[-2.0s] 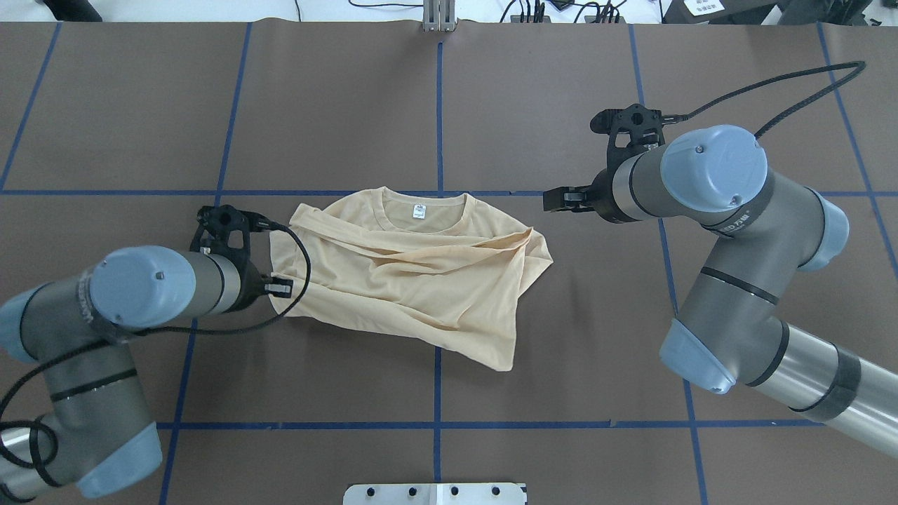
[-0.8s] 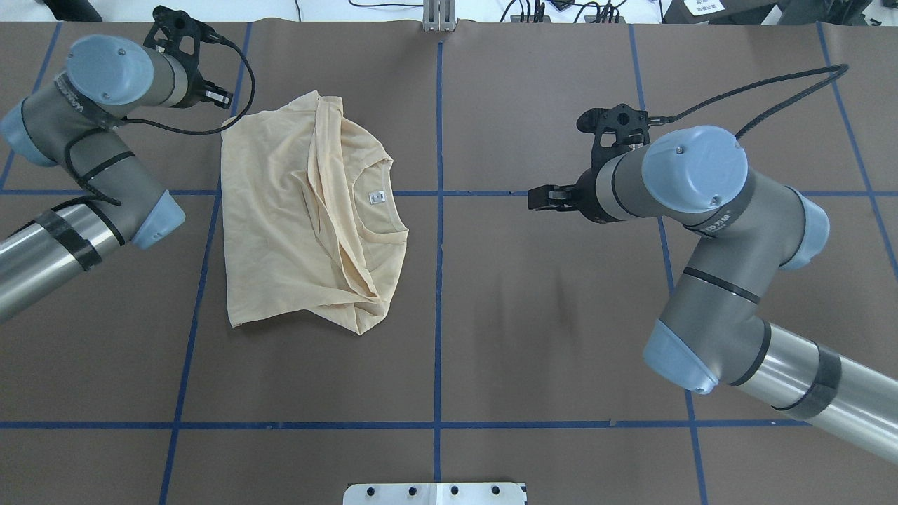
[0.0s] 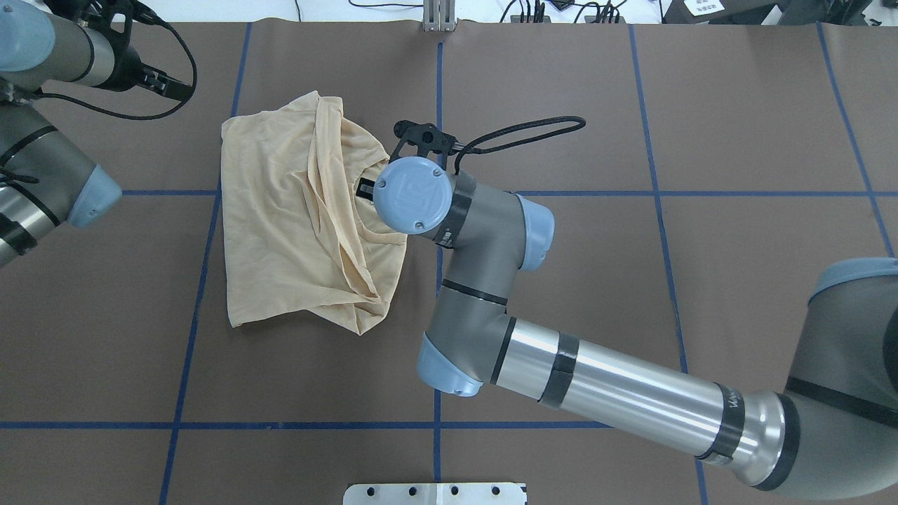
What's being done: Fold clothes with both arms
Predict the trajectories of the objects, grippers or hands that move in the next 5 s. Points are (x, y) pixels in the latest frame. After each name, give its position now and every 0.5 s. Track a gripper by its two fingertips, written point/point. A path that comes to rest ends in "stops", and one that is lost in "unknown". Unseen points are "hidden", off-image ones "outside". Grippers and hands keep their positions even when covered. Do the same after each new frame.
cream T-shirt: (309, 213) (309, 213) (309, 213) (309, 213) (309, 213) (340, 229) (382, 249) (408, 264) (419, 273) stops
robot's right gripper: (381, 197)/(429, 211) (373, 216)/(410, 227) (378, 226)/(411, 234) (381, 227)/(413, 234) (394, 233)/(397, 233) (405, 236)/(405, 236) (484, 264)/(484, 264) (515, 310)/(515, 310) (507, 314)/(517, 314) (432, 261)/(479, 262) (415, 248)/(451, 249)

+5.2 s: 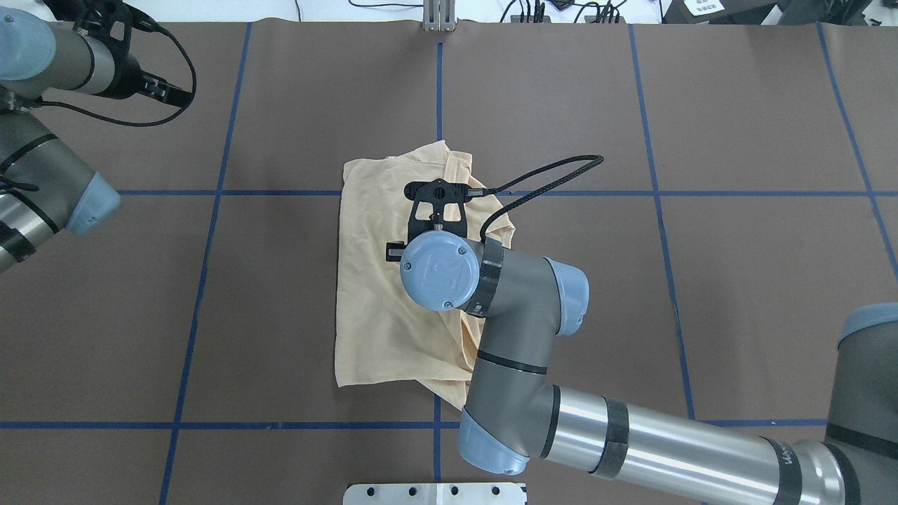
robot's left gripper: (141, 75)/(188, 98) (141, 75)/(188, 98) (142, 76)/(188, 98) (142, 76)/(188, 98) (142, 76)/(189, 98) (141, 77)/(188, 99) (174, 96)/(221, 109) (256, 221)/(301, 223) (315, 333)/(361, 328) (331, 362)/(370, 358) (340, 370)/(368, 367)
robot's right gripper: (424, 252)/(453, 252) (430, 256)/(448, 256) (443, 265)/(443, 265) (488, 273)/(488, 273) (508, 262)/(508, 262) (500, 245)/(520, 244) (487, 245)/(539, 244) (511, 265)/(566, 266) stops

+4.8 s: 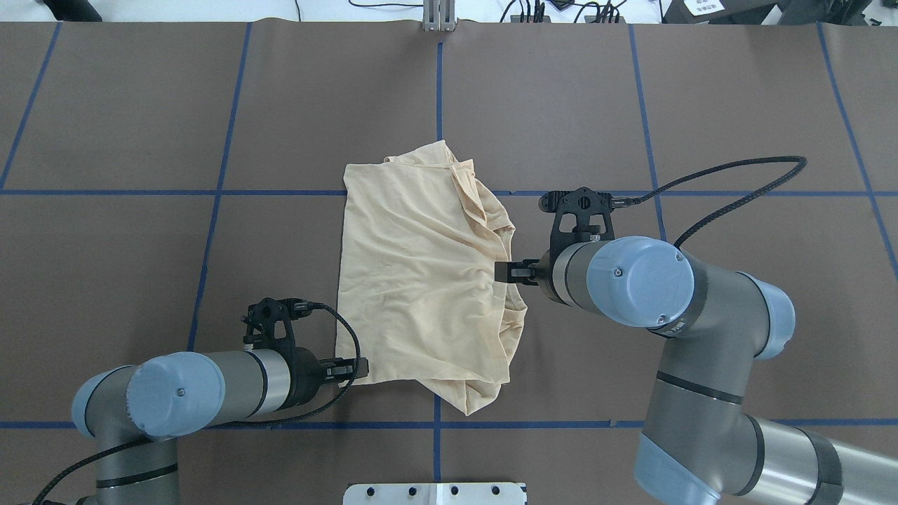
robot's left gripper: (337, 368)/(368, 365) (349, 370)/(359, 369) (354, 368)/(355, 368) (355, 368)/(356, 368) (355, 368)/(356, 368) (355, 368)/(356, 368) (355, 368)/(356, 368) (356, 368)/(357, 368) (362, 369)/(363, 369) (374, 412)/(376, 412) (366, 394)/(367, 394)
robot's right gripper: (509, 271)/(564, 272) (509, 272)/(564, 272) (499, 290)/(553, 295) (491, 323)/(532, 331) (490, 333)/(525, 339) (488, 338)/(517, 343) (494, 339)/(509, 342) (500, 340)/(503, 341) (498, 340)/(500, 341) (515, 377)/(517, 377) (501, 347)/(503, 348)

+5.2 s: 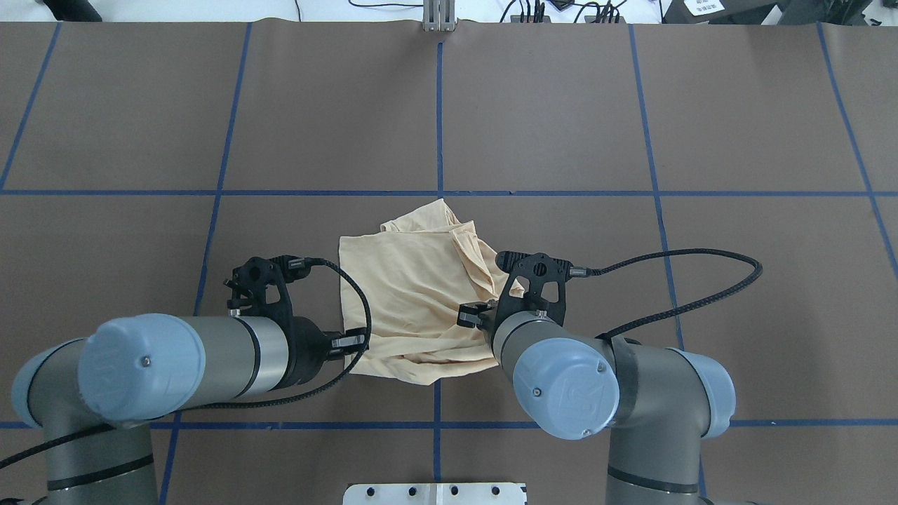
cream T-shirt: (425, 296) (422, 286) (420, 276) (421, 271) (421, 271) (421, 271) (421, 270) (422, 266) (426, 260) stops
robot's left gripper: (361, 351)/(362, 351) (344, 274)/(345, 274) (332, 252)/(333, 251) (334, 244)/(336, 243) (308, 221)/(344, 218) (274, 208)/(326, 211) (273, 208)/(325, 211) (273, 208)/(325, 212) (273, 208)/(326, 212) (273, 208)/(326, 211) (266, 212)/(320, 217)
robot's right gripper: (492, 311)/(494, 311) (496, 266)/(497, 266) (483, 232)/(484, 232) (487, 212)/(490, 213) (448, 198)/(496, 205) (420, 253)/(473, 256) (440, 271)/(461, 271) (468, 229)/(468, 229) (466, 185)/(466, 185) (450, 162)/(463, 162) (452, 141)/(500, 144)

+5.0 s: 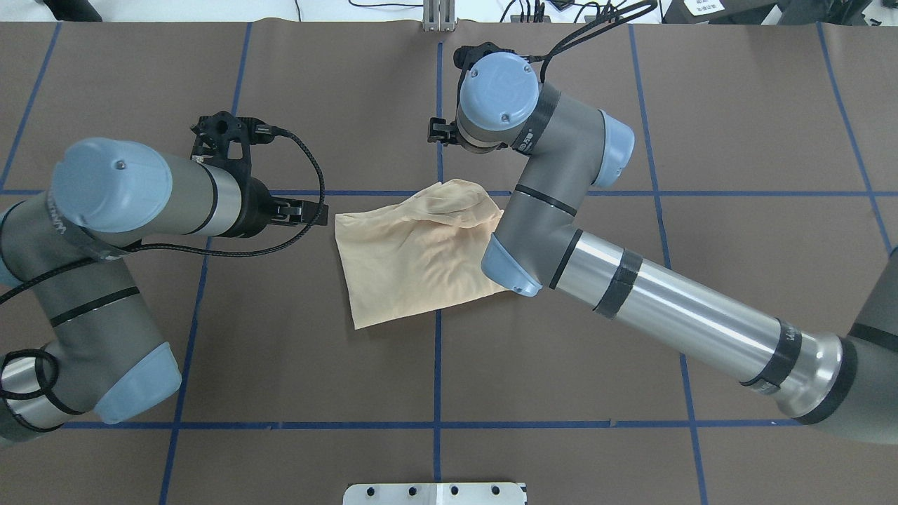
robot's left gripper: (270, 211)/(323, 216) (177, 197)/(235, 212) outside/(21, 166) outside outside outside outside outside outside outside outside
robot's right gripper: (450, 143)/(494, 145) (555, 145)/(611, 141) (757, 158)/(817, 141) outside outside outside outside outside outside outside outside

